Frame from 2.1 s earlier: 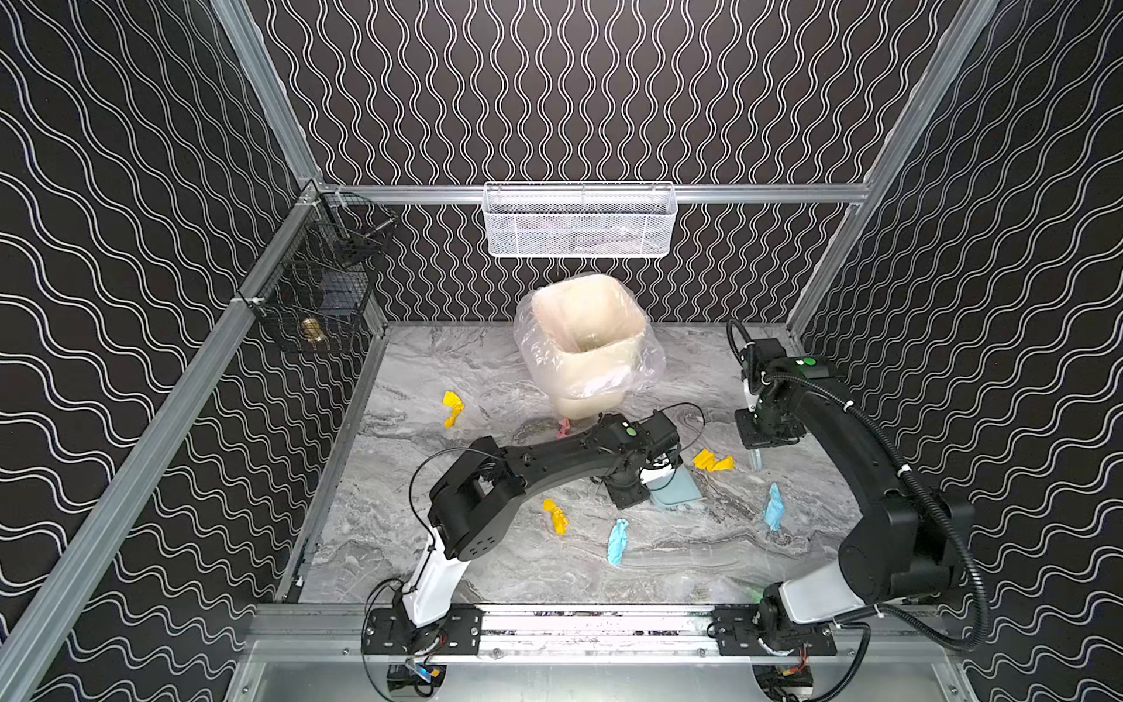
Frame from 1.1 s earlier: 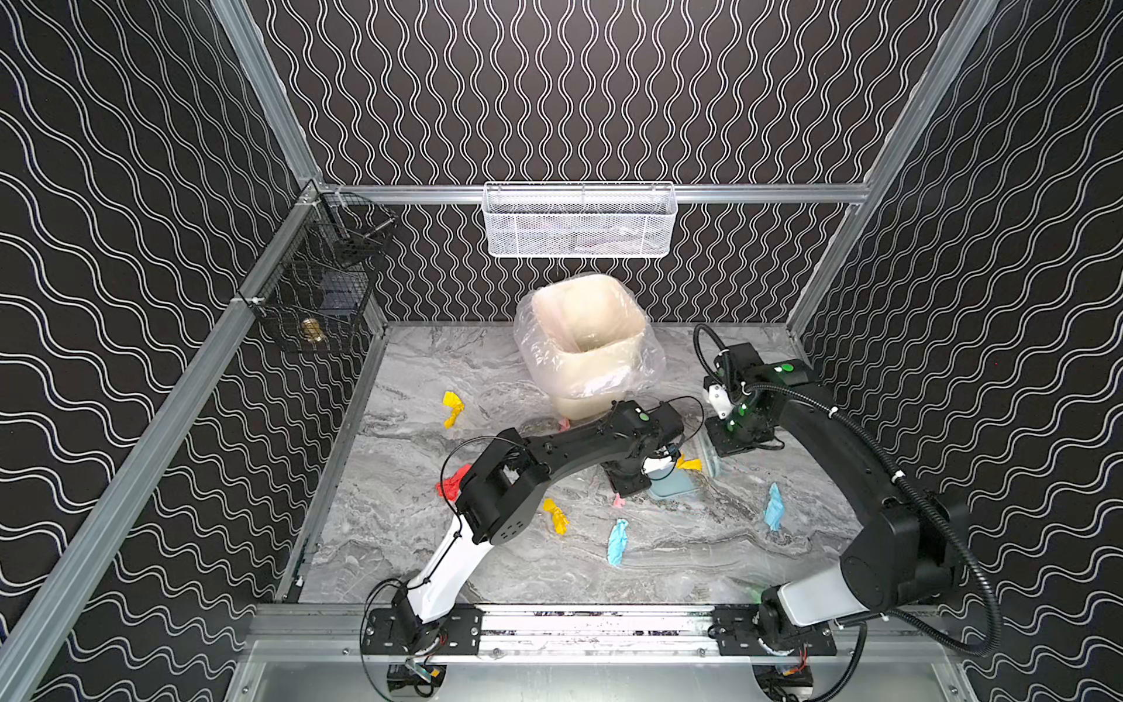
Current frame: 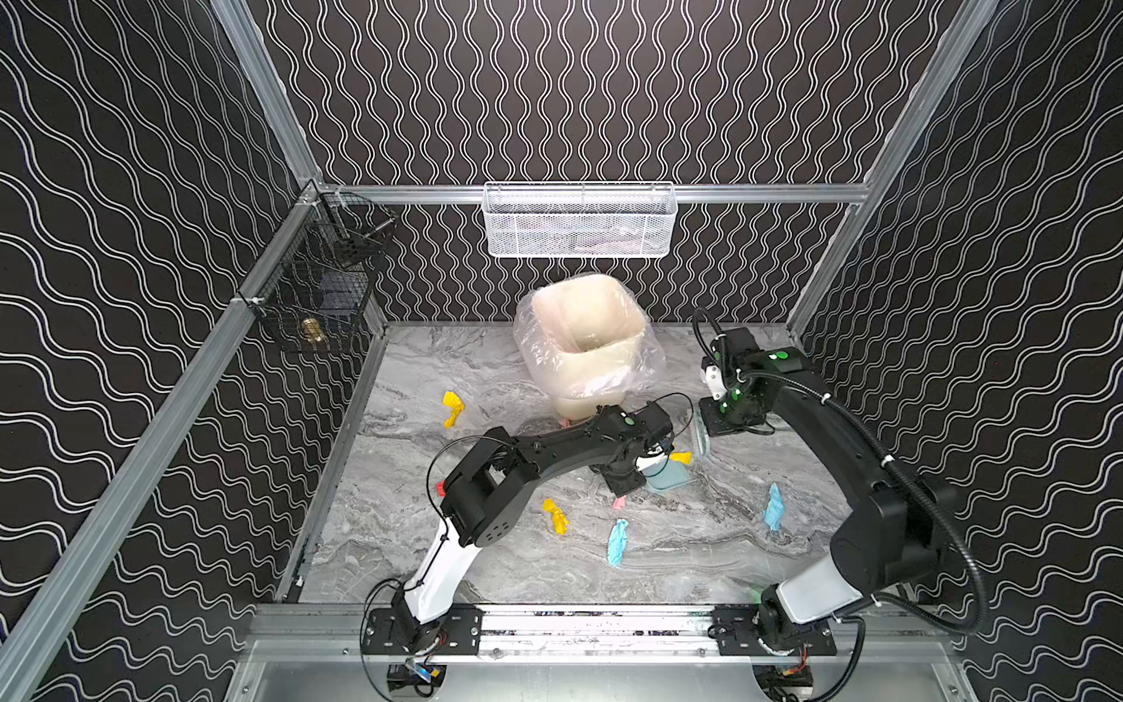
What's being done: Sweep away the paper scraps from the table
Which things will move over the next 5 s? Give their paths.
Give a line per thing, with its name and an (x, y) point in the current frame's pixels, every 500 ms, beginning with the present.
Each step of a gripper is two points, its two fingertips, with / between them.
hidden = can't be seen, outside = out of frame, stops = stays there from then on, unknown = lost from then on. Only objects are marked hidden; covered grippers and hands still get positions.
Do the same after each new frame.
light blue dustpan: (662, 472) (663, 470) (654, 453) (644, 437) (625, 411) (572, 363) (554, 344) (550, 317) (555, 297) (563, 307) (566, 307)
light blue hand brush: (702, 433) (686, 444) (702, 420) (718, 397) (719, 385) (715, 395) (713, 404) (709, 418) (709, 426) (707, 435) (707, 437)
yellow paper scrap: (677, 458) (672, 463) (660, 448) (648, 432) (625, 413) (577, 374) (554, 350) (553, 339) hidden (570, 311) hidden
robot's left gripper: (616, 478)/(621, 486) (618, 477)/(623, 485) (615, 472)/(620, 480) (604, 458)/(610, 468) (564, 439)/(571, 448) (518, 400)/(528, 408) (499, 375)/(510, 382) (502, 350)/(511, 357) (516, 341)/(523, 349) (528, 338)/(531, 347) (533, 329)/(533, 339)
robot's right gripper: (715, 425)/(717, 425) (695, 429)/(696, 429) (715, 411)/(717, 410) (756, 391)/(758, 391) (744, 392)/(746, 393) (742, 405)/(743, 405) (744, 415)/(746, 416) (738, 430)/(740, 430) (738, 440)/(740, 440) (738, 447)/(739, 448) (738, 449)/(740, 450)

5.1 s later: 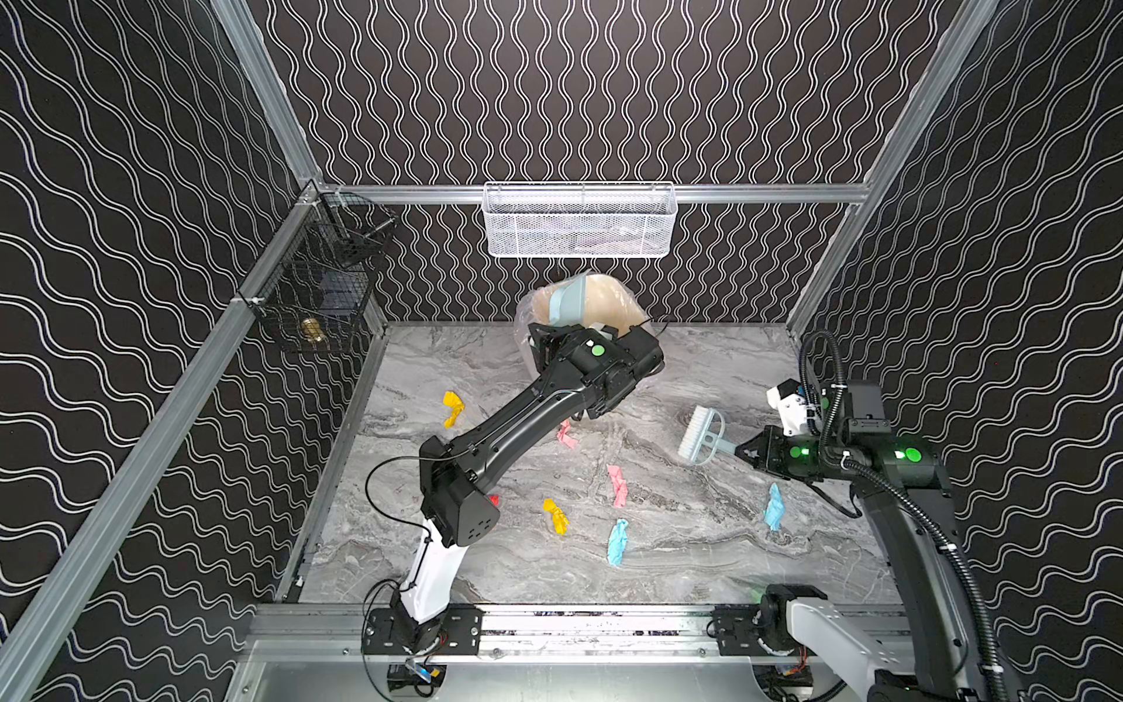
light blue dustpan: (567, 307) (590, 295) (649, 370) (681, 453) (688, 483) (672, 494) (670, 502) (677, 502) (674, 493) stops
light blue hand brush: (707, 437) (723, 432) (777, 467) (819, 516) (826, 534) (793, 509) (761, 488) (765, 474) (741, 470) (704, 465) (698, 462)
blue paper scrap: (774, 507) (774, 507) (774, 507) (774, 507) (774, 507) (764, 500) (737, 486) (728, 483) (718, 483) (691, 477) (681, 477)
robot's left gripper: (531, 327)/(531, 337) (545, 328)/(548, 338) (605, 406)/(610, 416) (625, 464)/(630, 474) (632, 488)/(637, 498) (619, 502)/(623, 512) (615, 512)/(619, 522) (628, 507)/(633, 517) (624, 499)/(629, 508) stops
robot's right gripper: (738, 450)/(739, 451) (750, 446)/(752, 446) (791, 476)/(794, 477) (835, 510)/(837, 511) (831, 521)/(833, 523) (802, 499)/(804, 501) (764, 481)/(766, 482) (774, 464)/(776, 465) (753, 460)/(755, 460) (715, 456)/(718, 457) (707, 450)/(709, 450)

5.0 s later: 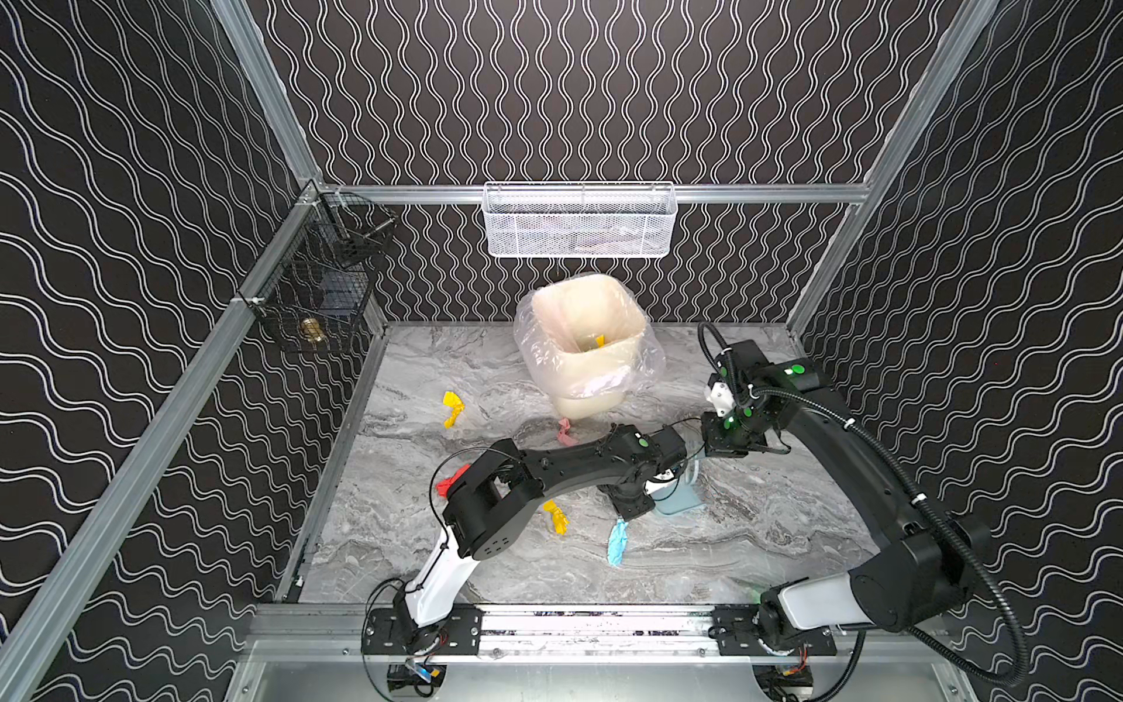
light blue dustpan: (672, 493) (644, 449) (617, 405) (577, 362) (546, 332) (552, 313) (554, 297) (553, 300) (560, 310) (572, 326) (586, 402)
light blue hand brush: (698, 462) (709, 443) (720, 424) (725, 413) (720, 420) (714, 433) (709, 441) (706, 444) (684, 460) (648, 483) (618, 548)
blue paper scrap: (681, 477) (648, 438) (616, 399) (574, 360) (540, 337) hidden hidden hidden hidden hidden hidden
robot's left gripper: (622, 501)/(627, 509) (618, 476)/(624, 485) (582, 449)/(590, 458) (513, 401)/(523, 408) (499, 370)/(509, 376) (515, 353)/(523, 361) (519, 344)/(526, 353) (518, 335)/(522, 344) (515, 328)/(519, 337) (535, 377)/(543, 386) (545, 453)/(555, 461)
robot's right gripper: (707, 450)/(709, 450) (753, 420)/(756, 420) (749, 415)/(751, 416) (746, 416)/(748, 417) (744, 423)/(746, 423) (739, 435)/(741, 436) (735, 446)/(737, 447) (732, 447)/(734, 448) (730, 450)/(731, 450) (680, 484)/(682, 484) (645, 538)/(646, 537)

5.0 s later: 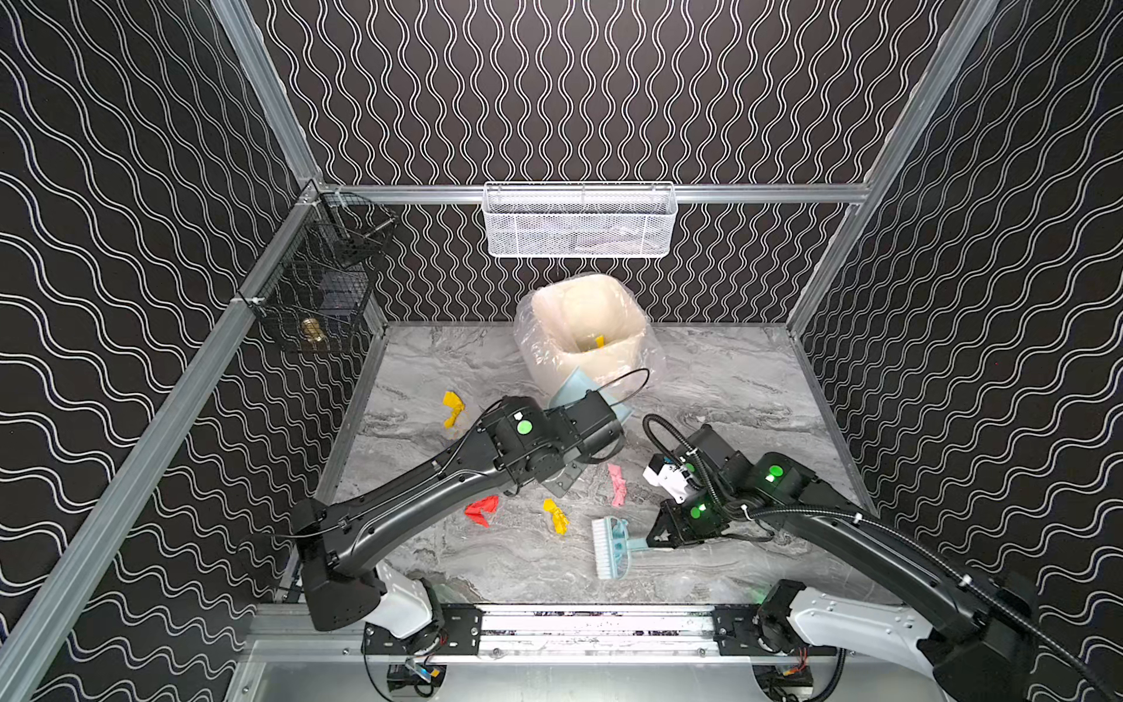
light blue dustpan: (586, 402) (604, 463) (635, 514) (653, 534) (669, 528) (670, 530) (669, 532) (669, 531) (669, 527) (653, 484) (620, 421)
light blue hand brush: (618, 548) (657, 533) (707, 497) (731, 472) (723, 481) (711, 486) (698, 481) (703, 483) (702, 473) (714, 448) (716, 427)
blue paper scrap: (618, 542) (656, 535) (697, 511) (701, 507) (704, 511) (686, 519) (677, 523) (676, 523) (671, 521) (650, 481) (618, 421)
robot's left gripper: (545, 453)/(555, 461) (553, 499)/(561, 508) (575, 543)/(582, 553) (608, 547)/(614, 557) (617, 534)/(623, 544) (617, 538)/(622, 547) (617, 539)/(622, 549) (618, 539)/(624, 549) (619, 536)/(625, 546) (617, 512)/(624, 522) (570, 465)/(580, 473)
robot's right gripper: (645, 538)/(646, 537) (675, 530)/(677, 529) (716, 491)/(718, 492) (745, 467)/(747, 467) (732, 468)/(734, 468) (719, 478)/(721, 478) (712, 477)/(714, 477) (706, 485)/(708, 485) (717, 476)/(719, 476) (747, 441)/(749, 441) (742, 430)/(744, 430)

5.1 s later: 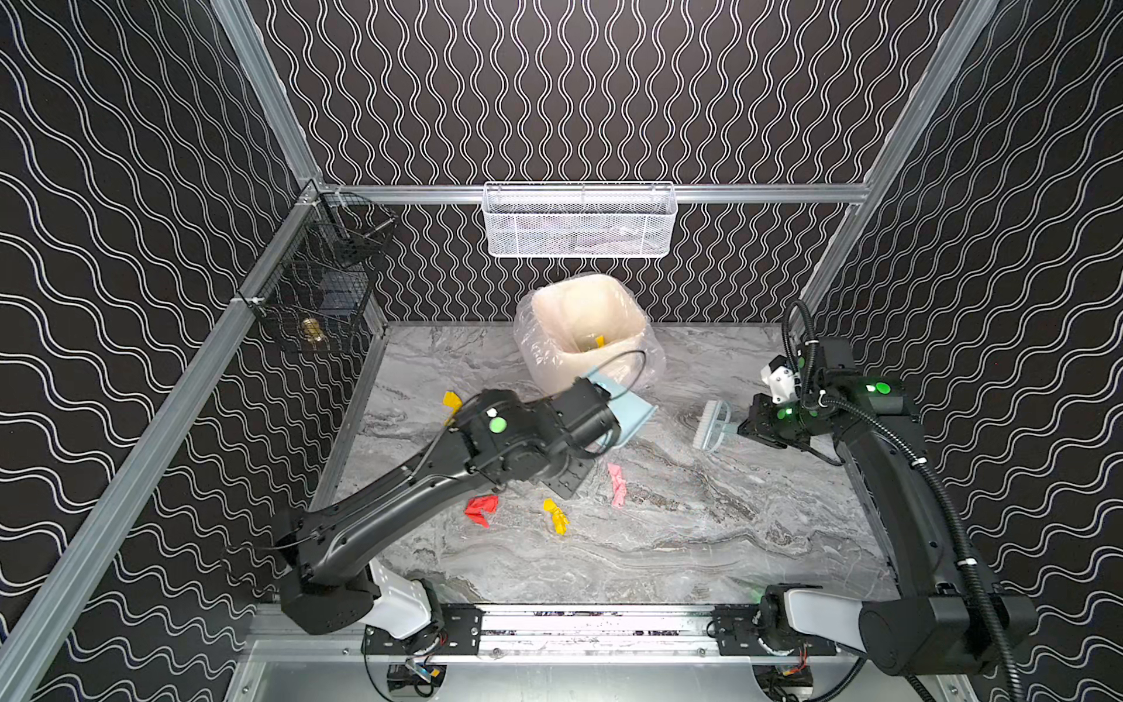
light blue dustpan: (616, 412) (546, 358) (540, 329) (543, 316) (547, 307) (550, 298) (558, 307) (561, 307) (565, 297) (574, 361) (583, 434)
light blue hand brush: (716, 425) (714, 425) (713, 431) (710, 438) (707, 444) (705, 448) (705, 452) (704, 456) (683, 459) (638, 476) (634, 489)
blue paper scrap: (614, 412) (546, 360) (541, 332) (543, 322) hidden hidden hidden hidden hidden hidden hidden
robot's left gripper: (561, 457)/(571, 464) (506, 408)/(517, 412) (496, 368)/(507, 372) (502, 355)/(512, 360) (511, 347)/(519, 354) (516, 342)/(521, 351) (522, 341)/(526, 351) (525, 333)/(527, 343) (525, 328)/(529, 338) (546, 410)/(554, 419) (547, 491)/(555, 499)
robot's right gripper: (741, 429)/(743, 430) (740, 428)/(742, 429) (739, 433)/(741, 433) (736, 442)/(737, 443) (734, 447)/(736, 448) (731, 451)/(733, 451) (731, 454)/(733, 454) (731, 458)/(733, 458) (715, 460)/(716, 460) (649, 469)/(650, 469) (653, 480)/(655, 480)

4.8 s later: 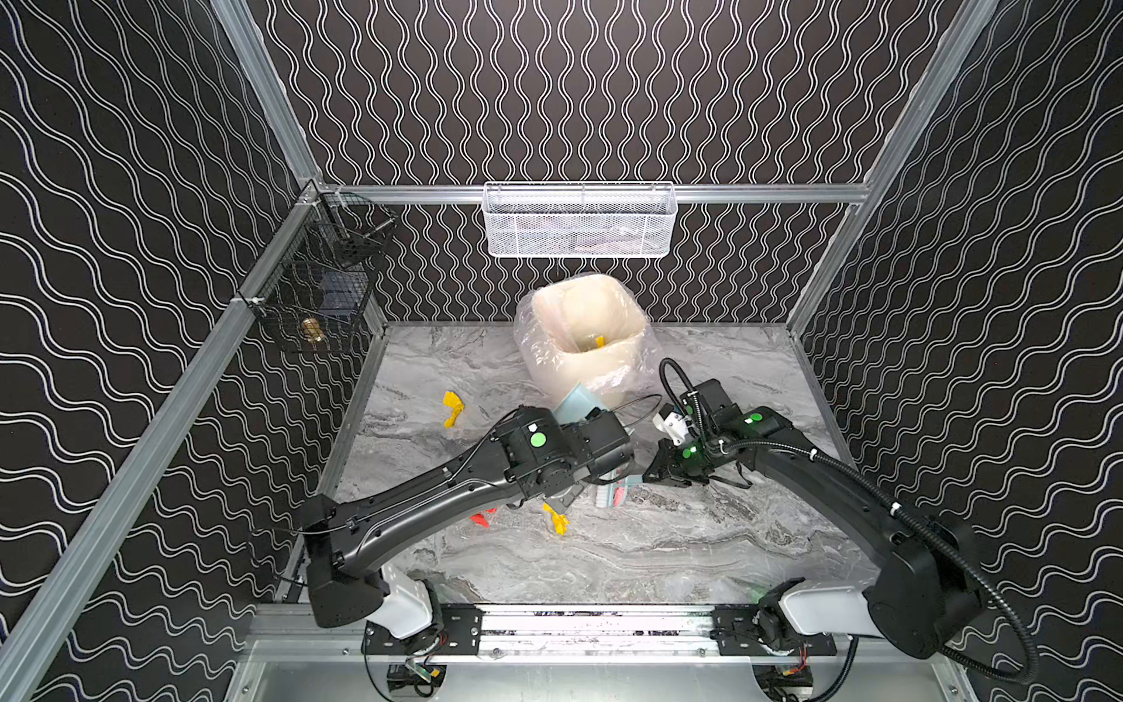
light blue dustpan: (577, 414) (593, 463) (618, 504) (639, 522) (639, 521) (637, 523) (639, 523) (634, 508) (605, 453) (560, 388) (525, 346)
light blue hand brush: (618, 486) (659, 493) (682, 458) (696, 465) (693, 477) (677, 486) (661, 488) (689, 465) (689, 450) stops
pink paper scrap: (618, 484) (655, 493) (668, 496) (672, 500) (670, 500) (662, 503) hidden hidden (577, 398) hidden hidden
robot's left gripper: (544, 467)/(553, 476) (556, 512)/(564, 520) (570, 535)/(578, 544) (592, 538)/(598, 547) (591, 535)/(597, 544) (589, 536)/(594, 544) (588, 536)/(593, 545) (586, 526)/(592, 535) (557, 490)/(565, 499) (505, 430)/(516, 436) (481, 372)/(492, 376)
robot's right gripper: (644, 475)/(645, 475) (686, 486)/(688, 486) (710, 444)/(712, 444) (709, 458)/(711, 458) (702, 467)/(704, 467) (683, 474)/(685, 473) (662, 489)/(664, 488) (709, 459)/(711, 459) (714, 444)/(716, 444) stops

